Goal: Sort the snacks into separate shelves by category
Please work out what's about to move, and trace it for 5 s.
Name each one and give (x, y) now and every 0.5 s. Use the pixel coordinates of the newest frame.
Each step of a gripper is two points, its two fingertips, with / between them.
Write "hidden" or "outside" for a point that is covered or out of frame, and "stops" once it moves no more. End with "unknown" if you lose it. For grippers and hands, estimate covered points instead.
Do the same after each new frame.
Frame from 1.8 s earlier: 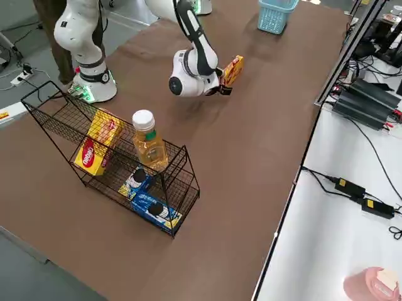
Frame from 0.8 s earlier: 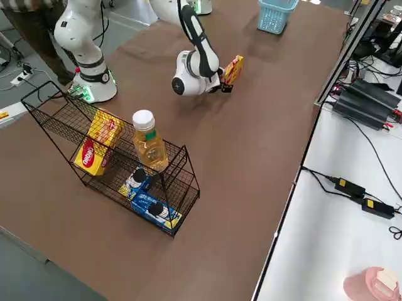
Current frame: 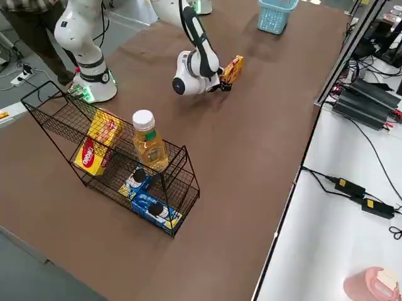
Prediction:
yellow Nabati wafer pack: (232, 70) (237, 76) (242, 82) (247, 87) (247, 93) (248, 98) (249, 104) (243, 100) (238, 97) (223, 96) (202, 96)
robot's right gripper: (230, 84)/(218, 77) (230, 83)/(222, 79) (232, 84)/(229, 81) (240, 90)/(236, 88) (234, 113)/(231, 112) (234, 113)/(230, 113) (237, 105)/(235, 102) (236, 102)/(234, 98) (231, 98)/(228, 94) (216, 99)/(214, 94) (196, 90)/(196, 85)

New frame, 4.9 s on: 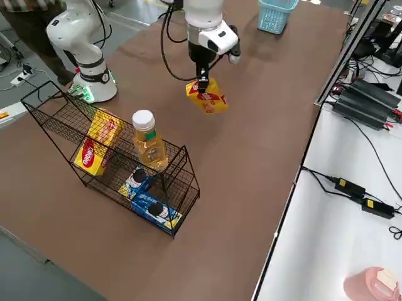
yellow Nabati wafer pack: (207, 96) (182, 95) (156, 95) (155, 100) (158, 111) (159, 128) (159, 145) (160, 149) (161, 150) (161, 154) (160, 161)
robot's right gripper: (201, 91)/(201, 85) (172, 84)/(173, 80) (155, 73)/(157, 72) (156, 74)/(158, 74) (164, 91)/(165, 90) (163, 118)/(165, 117) (163, 125)/(165, 124) (163, 124)/(166, 123) (165, 123)/(168, 123) (166, 136)/(168, 136) (167, 138)/(171, 137)

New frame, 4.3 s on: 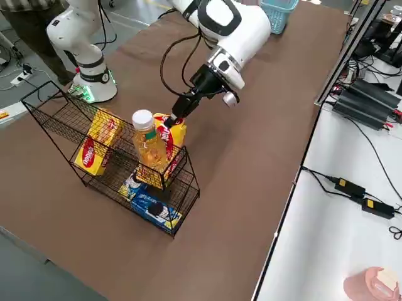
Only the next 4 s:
yellow Nabati wafer pack: (161, 150) (160, 158) (159, 166) (158, 174) stops
robot's right gripper: (167, 126)/(169, 126) (166, 138)/(168, 138) (169, 135)/(175, 134) (174, 134)/(183, 130) (186, 127)/(199, 119) (217, 112)/(228, 100) (237, 85)/(247, 75) (218, 52)/(231, 41) (208, 37)/(221, 26)

